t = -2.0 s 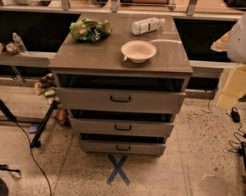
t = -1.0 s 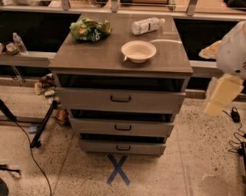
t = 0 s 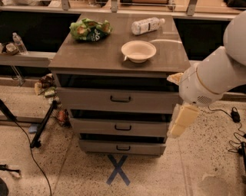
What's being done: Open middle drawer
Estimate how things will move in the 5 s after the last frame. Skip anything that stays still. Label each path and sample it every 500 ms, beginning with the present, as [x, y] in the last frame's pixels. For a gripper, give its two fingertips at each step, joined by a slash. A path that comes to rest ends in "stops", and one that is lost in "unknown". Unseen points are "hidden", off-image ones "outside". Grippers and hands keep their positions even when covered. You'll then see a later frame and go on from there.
gripper: [167, 78]/[170, 136] [159, 88]/[163, 145] [145, 107]/[150, 160] [139, 114]/[145, 164] [134, 121]/[140, 168] [130, 127]/[136, 171] [128, 128]/[135, 170] [136, 125]/[143, 166] [146, 118]/[153, 158] [149, 118]/[155, 156] [150, 118]/[155, 154]

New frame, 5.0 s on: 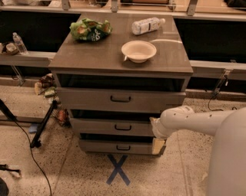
gray drawer with black handle: [122, 124] [122, 124] [122, 124] [122, 125] [121, 128] [121, 132] stops
gripper: [150, 118]/[155, 154] [149, 115]/[153, 150] [147, 116]/[151, 144] [147, 121]/[148, 137] [147, 128]/[147, 138] [147, 135]/[147, 141] [146, 135]/[146, 140] [146, 134]/[148, 149] [147, 135]/[149, 146] [149, 135]/[150, 139] [150, 134]/[151, 137]

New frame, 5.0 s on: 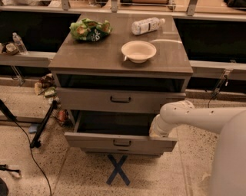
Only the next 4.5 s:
gray drawer with black handle: [121, 132] [121, 132] [121, 132] [121, 133] [121, 137] [120, 140] [119, 144] stops
gripper: [150, 134]/[151, 137] [149, 130]/[149, 133] [147, 129]/[147, 132] [145, 132]/[145, 135] [142, 139]/[142, 143] [139, 146]/[139, 150] [135, 154]/[134, 158] [133, 152]/[133, 157] [135, 144]/[135, 147] [141, 136]/[142, 139]

